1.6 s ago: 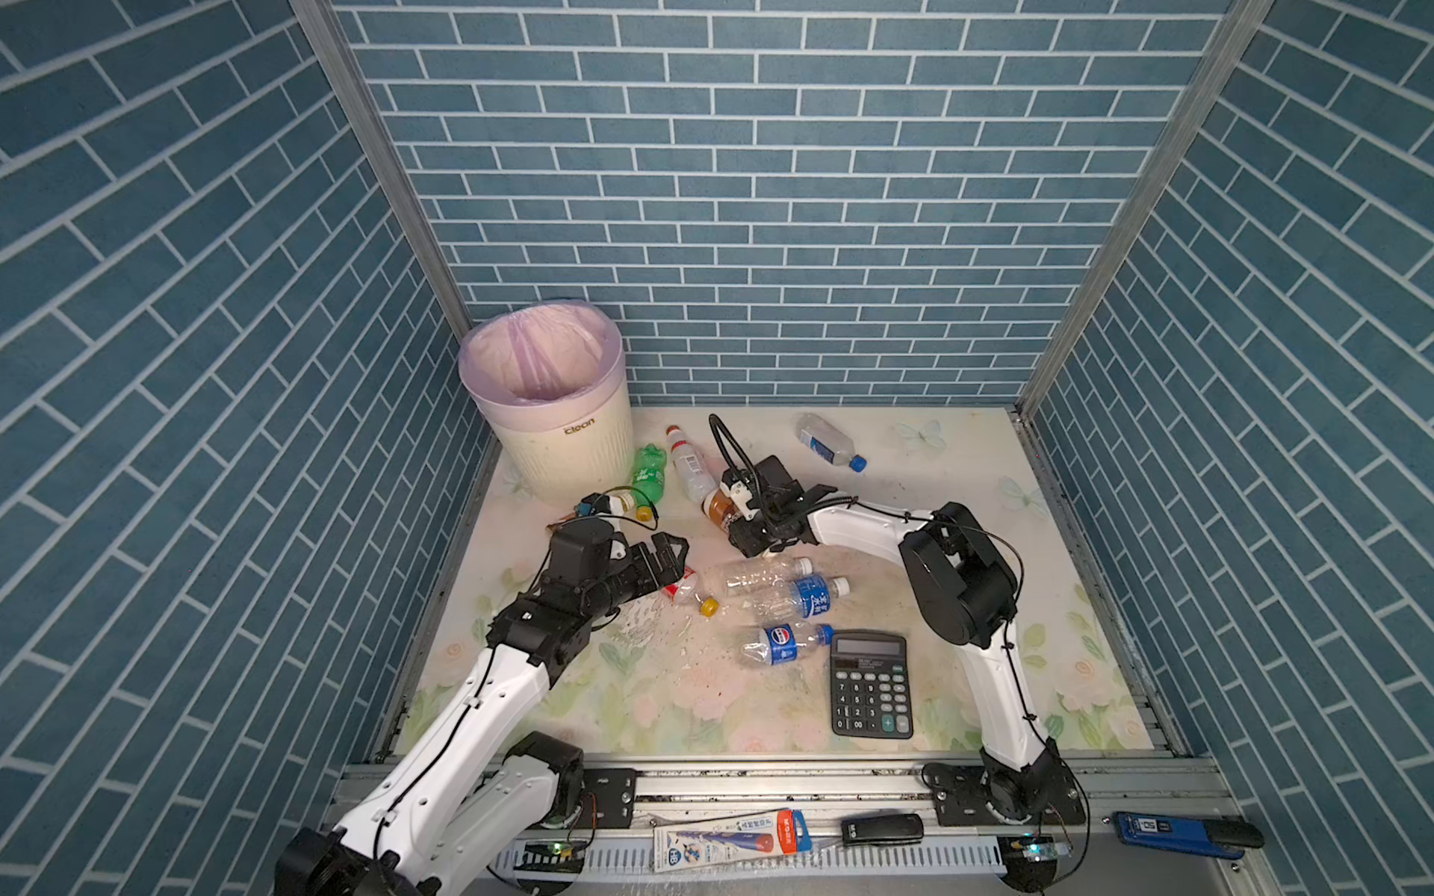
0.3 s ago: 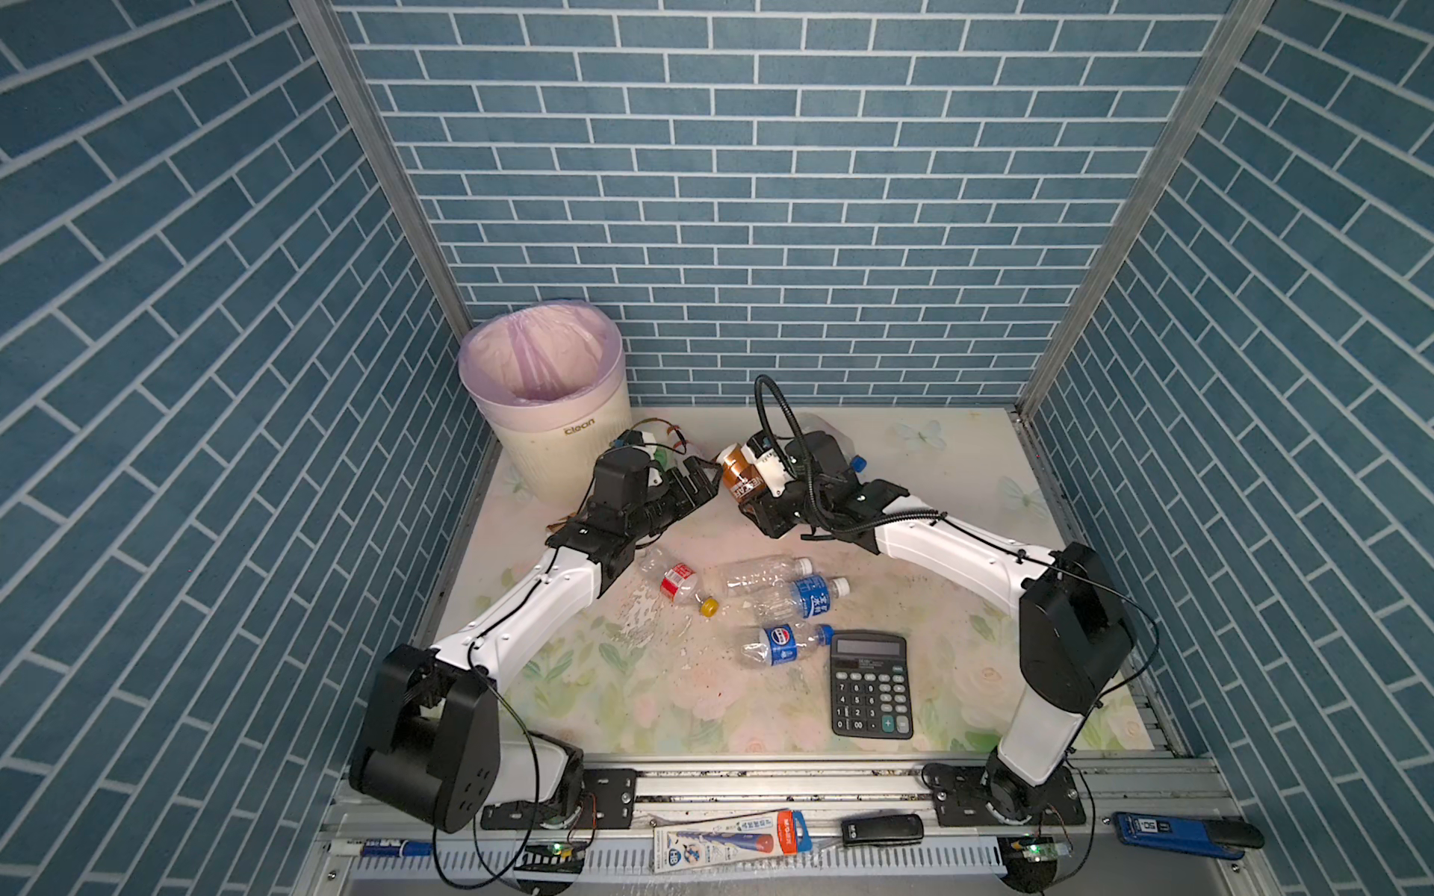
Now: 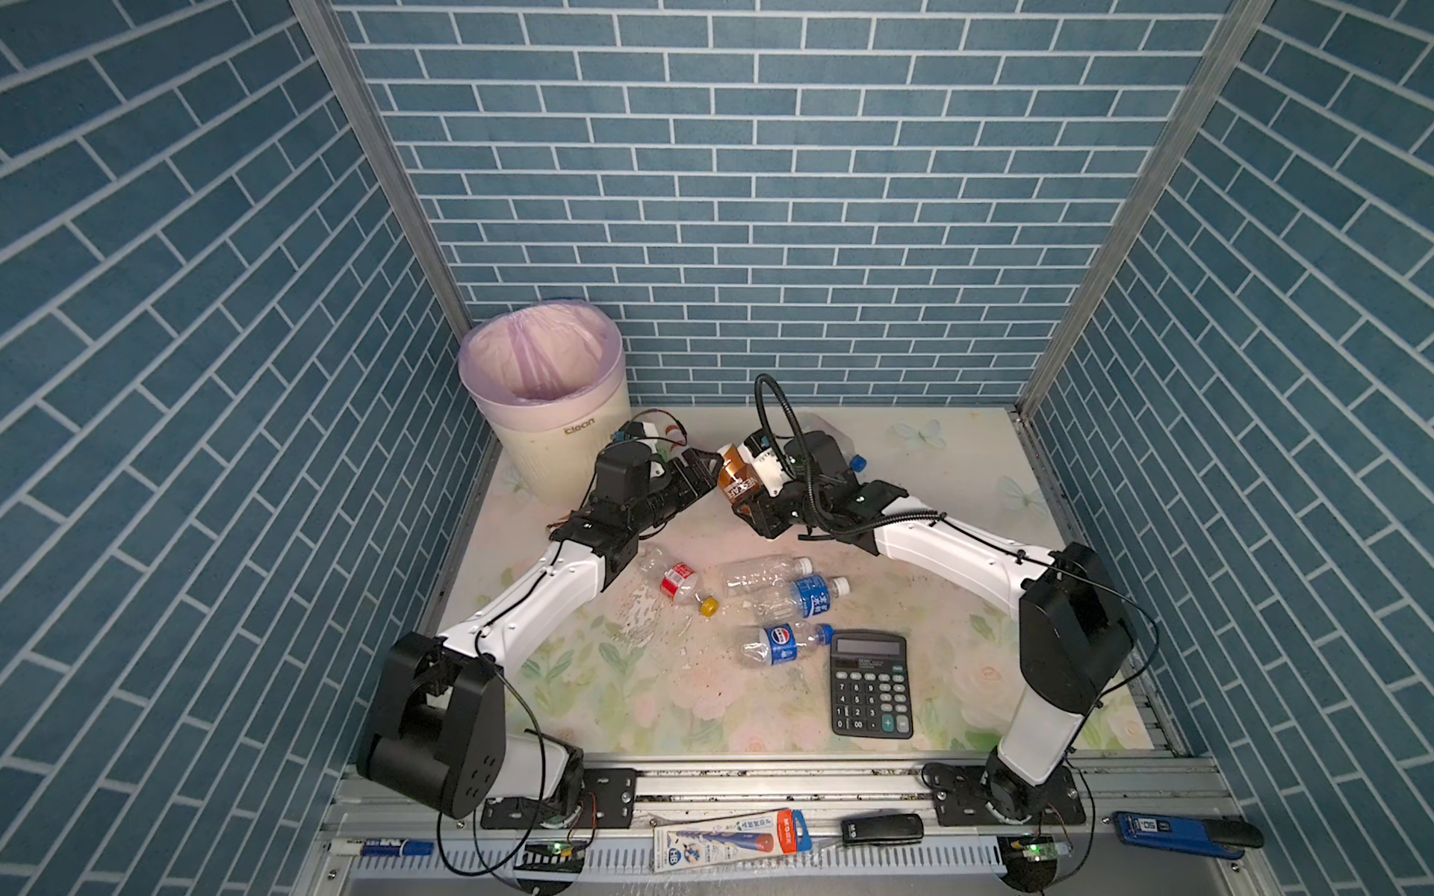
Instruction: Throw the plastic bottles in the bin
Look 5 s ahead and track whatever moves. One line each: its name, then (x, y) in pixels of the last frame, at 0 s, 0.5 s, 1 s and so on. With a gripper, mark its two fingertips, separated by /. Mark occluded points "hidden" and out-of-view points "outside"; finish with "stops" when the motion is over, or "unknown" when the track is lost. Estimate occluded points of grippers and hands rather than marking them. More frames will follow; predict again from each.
brown coffee bottle: (742, 479) (734, 487) (728, 497) (726, 495) (700, 469) (673, 442) (606, 356) (530, 294) hidden hidden hidden
robot's left gripper: (692, 482)/(722, 459) (698, 475)/(724, 455) (697, 474)/(723, 455) (699, 474)/(720, 459) (687, 460)/(710, 448) (632, 402)/(660, 390) (537, 312)/(576, 300) (425, 204)/(485, 184) (509, 299)/(571, 276) (620, 374)/(673, 353) (655, 488)/(695, 462)
robot's right gripper: (733, 510)/(752, 497) (729, 514)/(747, 501) (720, 522)/(736, 510) (718, 524)/(737, 510) (711, 527)/(750, 498) (719, 471)/(764, 440) (701, 410)/(748, 371) (702, 410)/(747, 373) (704, 411)/(750, 378) (716, 434)/(761, 416) (700, 453)/(741, 445)

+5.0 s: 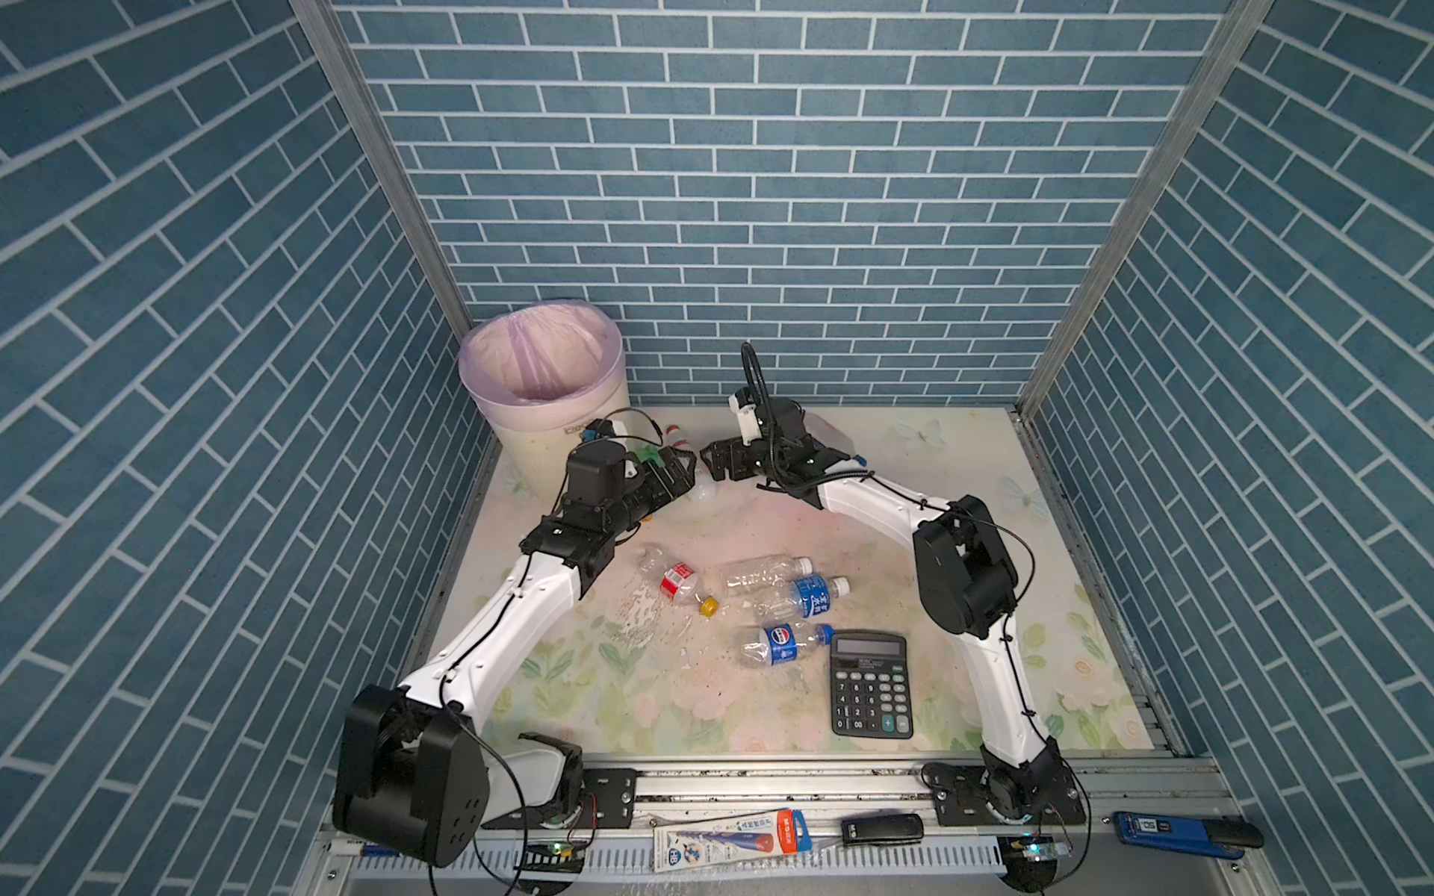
white bottle with red cap: (692, 464) (690, 462) (688, 461) (688, 460) (702, 460) (719, 462) (736, 463) (732, 474) (721, 481) (711, 488) (706, 492)
robot's left gripper: (653, 482)/(694, 456) (658, 515)/(692, 483) (651, 513)/(683, 479) (652, 517)/(683, 484) (653, 519)/(684, 485) (663, 527)/(696, 495) (667, 491)/(703, 463) (682, 485)/(717, 456) (689, 444)/(719, 423) (692, 443)/(708, 432) (691, 439)/(704, 432)
robot's right gripper: (702, 453)/(743, 444) (682, 464)/(717, 460) (676, 484)/(704, 480) (681, 486)/(701, 483) (713, 491)/(732, 489) (742, 493)/(759, 492) (743, 493)/(759, 491) (736, 508)/(752, 503) (725, 519)/(740, 512) (716, 526)/(731, 518) (711, 534)/(737, 518)

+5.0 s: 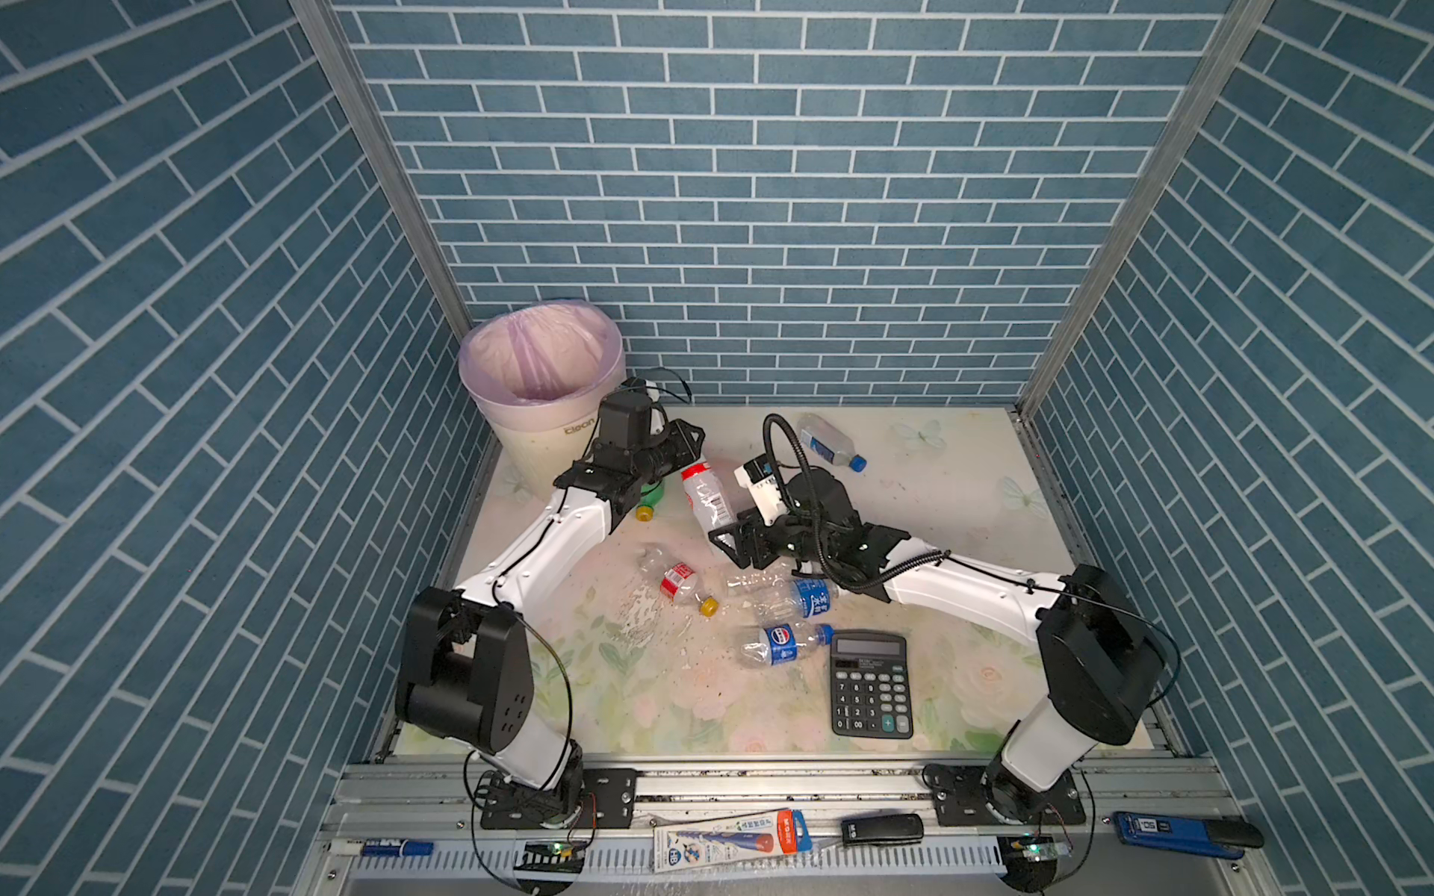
white bottle with red cap: (706, 493) (655, 458) (584, 371) (493, 237) hidden hidden (533, 376) stops
robot's left gripper: (690, 439)/(703, 432) (635, 394)/(653, 389) (537, 278)/(562, 273) (415, 142)/(450, 136) (494, 277)/(557, 263) (521, 244)/(593, 231) (610, 361)/(678, 358) (661, 494)/(717, 490) (696, 527)/(748, 523) (698, 543)/(750, 541) (698, 543)/(750, 541)
robot's right gripper: (711, 534)/(739, 517) (716, 519)/(756, 491) (701, 465)/(745, 432) (690, 458)/(733, 422) (684, 474)/(725, 439) (683, 470)/(725, 437) (729, 484)/(775, 457) (777, 533)/(825, 511) (792, 575)/(840, 553) (807, 594)/(855, 573) (805, 603)/(852, 581)

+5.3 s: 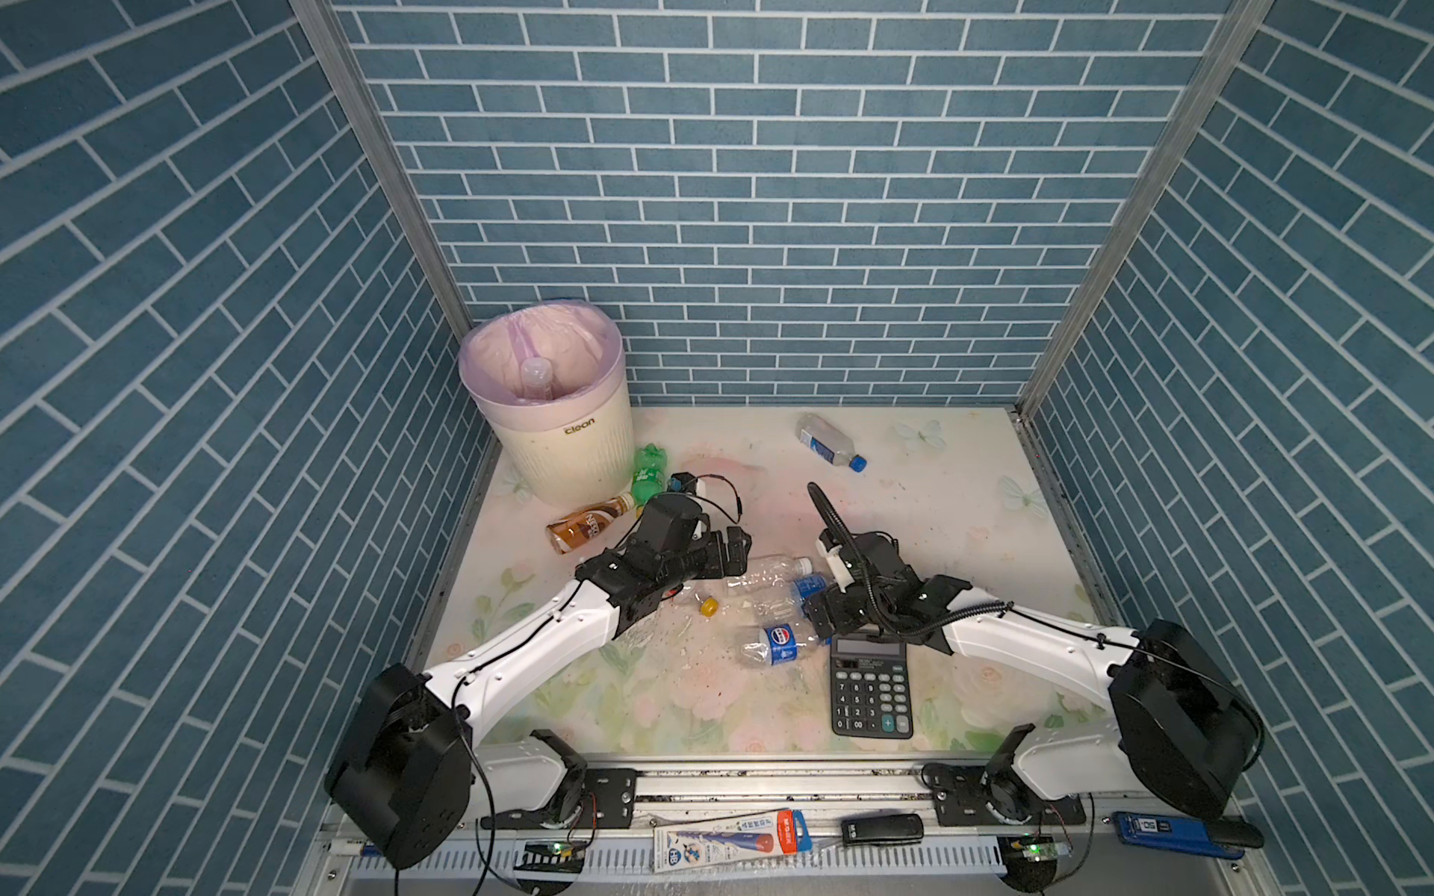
blue-label bottle with white cap: (795, 596) (792, 588) (786, 578) (782, 571) (782, 568) (779, 564) (776, 561) (775, 564) (778, 572) stops
clear unlabelled bottle: (766, 573) (764, 564) (762, 553) (760, 544) stops
robot's left gripper: (698, 543)/(750, 541) (697, 543)/(749, 541) (692, 545)/(745, 544) (692, 548)/(745, 548) (694, 549)/(746, 549) (693, 548)/(746, 548) (693, 549)/(746, 549) (696, 549)/(748, 549) (717, 554)/(768, 555) (729, 560)/(779, 560) (730, 560)/(780, 560)
robot's right gripper: (804, 609)/(851, 586) (802, 612)/(849, 589) (794, 598)/(841, 577) (790, 587)/(837, 568) (790, 584)/(837, 566) (785, 577)/(831, 560) (778, 570)/(824, 554) (781, 553)/(827, 546) (801, 546)/(840, 562) (799, 548)/(826, 568) (800, 553)/(820, 571)

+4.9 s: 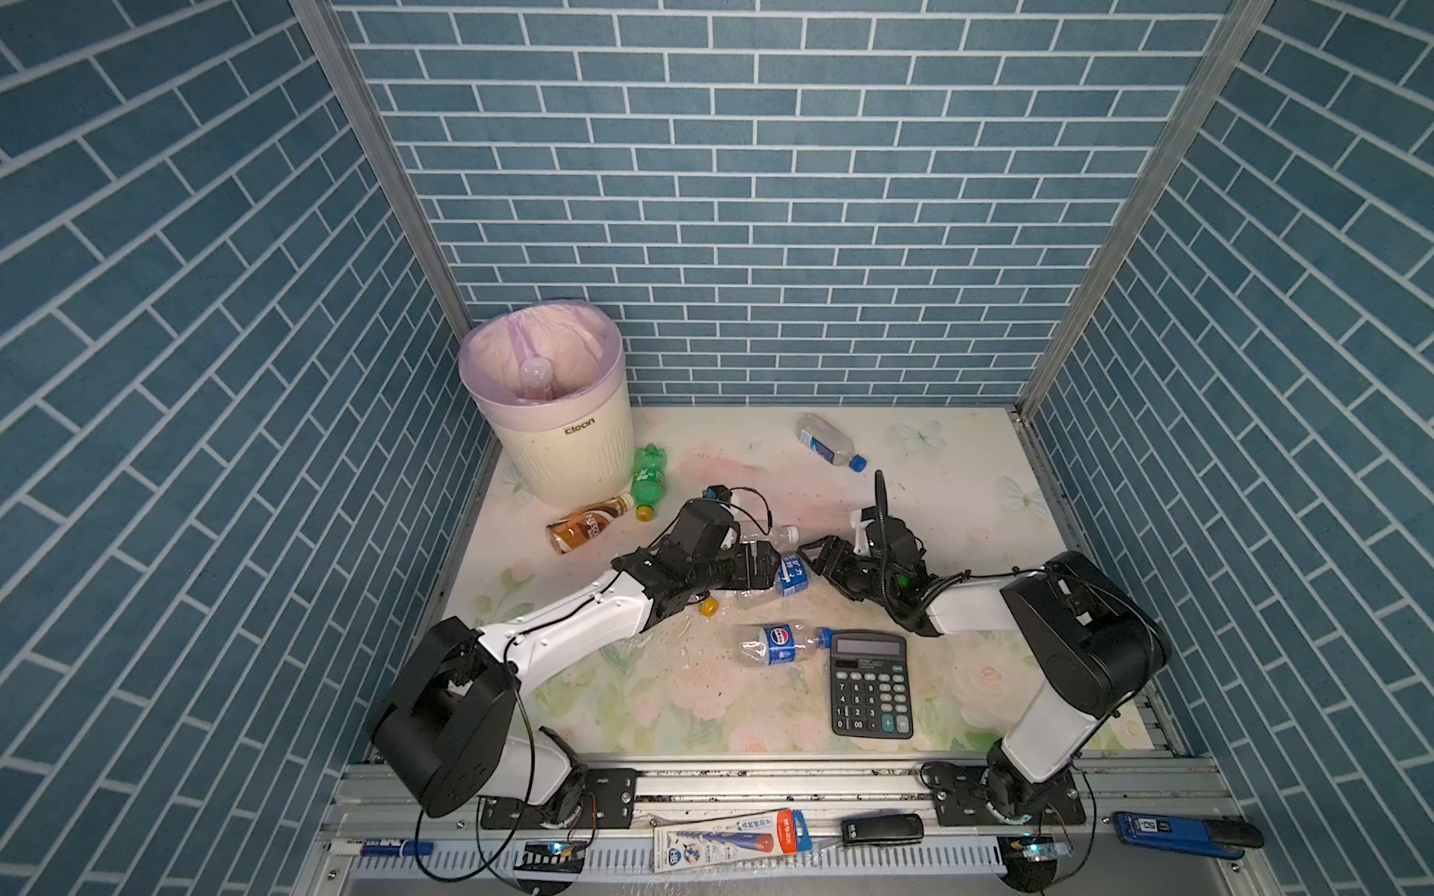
blue-label bottle with white cap: (780, 578) (781, 584) (782, 590) (782, 591) (784, 575) (788, 536) (790, 513) (786, 491) (745, 461) (704, 431) (617, 339)
robot's left gripper: (730, 560)/(780, 560) (729, 559)/(779, 559) (728, 558)/(778, 558) (727, 559)/(778, 558) (726, 560)/(776, 561) (739, 522)/(791, 535) (752, 509)/(801, 529) (775, 509)/(800, 519) (773, 500)/(799, 509) (717, 478)/(744, 479) (611, 360)/(642, 354)
robot's right gripper: (800, 550)/(820, 568) (798, 556)/(815, 572) (801, 559)/(811, 570) (800, 558)/(809, 568) (801, 555)/(809, 566) (800, 495)/(811, 503) (800, 454)/(811, 460) (797, 452)/(809, 457) (800, 432)/(825, 442) (807, 404)/(847, 413) (726, 399)/(771, 371)

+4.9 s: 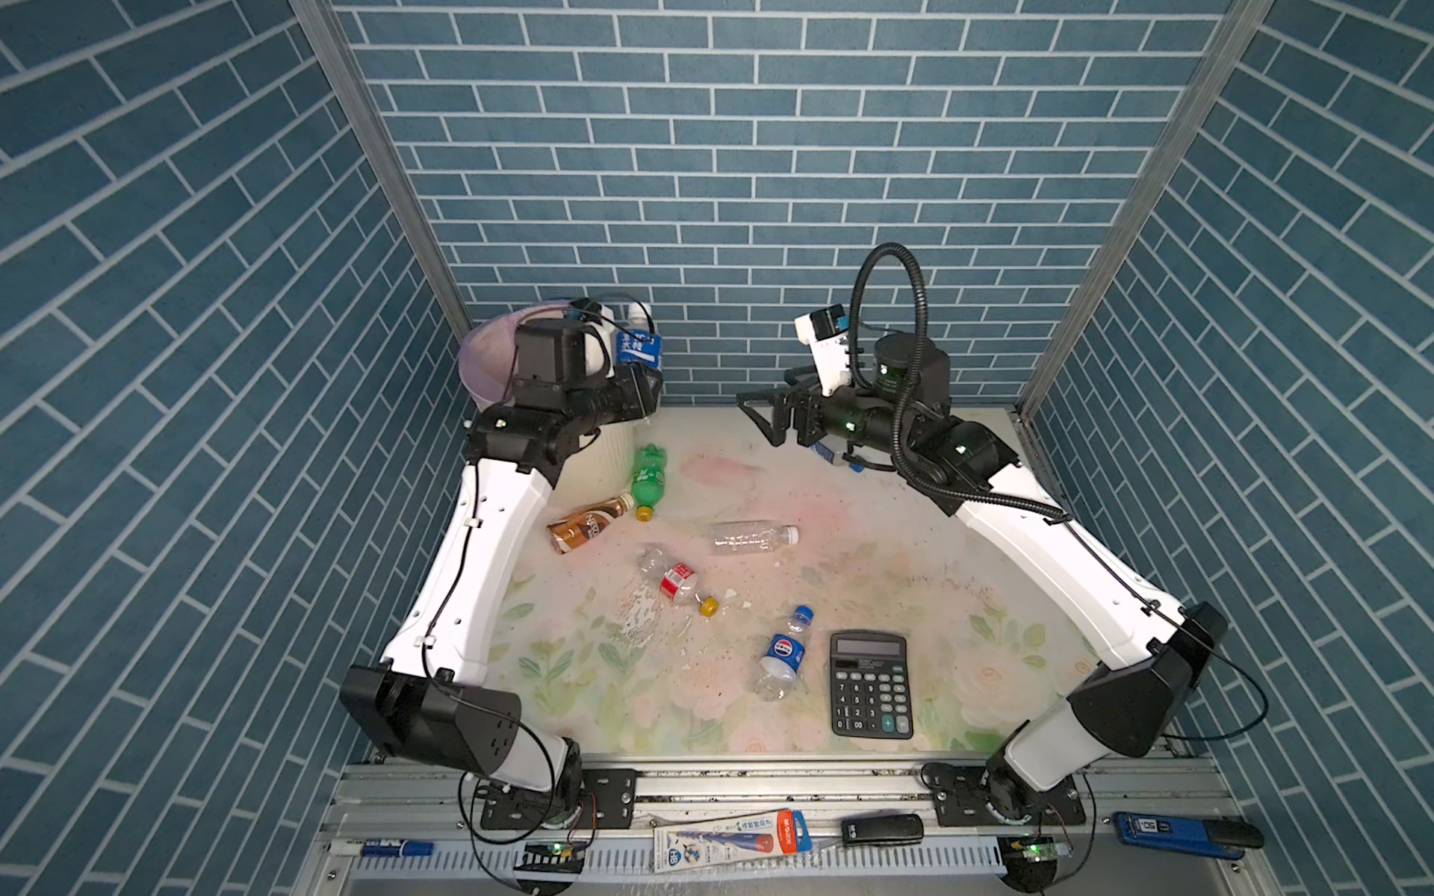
blue-label bottle with white cap: (636, 361) (539, 251) hidden hidden hidden hidden hidden hidden hidden hidden hidden
Pepsi bottle with blue cap: (784, 652) (784, 652) (784, 652) (784, 652) (784, 652) (784, 652) (784, 652) (784, 652) (781, 649) (780, 647) (774, 603)
robot's left gripper: (633, 384)/(662, 378) (535, 271)/(574, 265) (530, 355)/(581, 330) (561, 333)/(618, 311) (657, 418)/(712, 408) (713, 505)/(767, 508) (753, 596)/(807, 619) (757, 620)/(807, 649) (765, 632)/(800, 652) (774, 635)/(797, 650) (763, 597)/(787, 608)
robot's right gripper: (741, 397)/(787, 375) (696, 383)/(738, 346) (691, 386)/(733, 351) (711, 380)/(758, 357) (769, 436)/(821, 429) (806, 509)/(858, 505) (856, 514)/(907, 518) (886, 516)/(938, 526) (886, 511)/(936, 523) (885, 511)/(933, 523) (879, 505)/(924, 514)

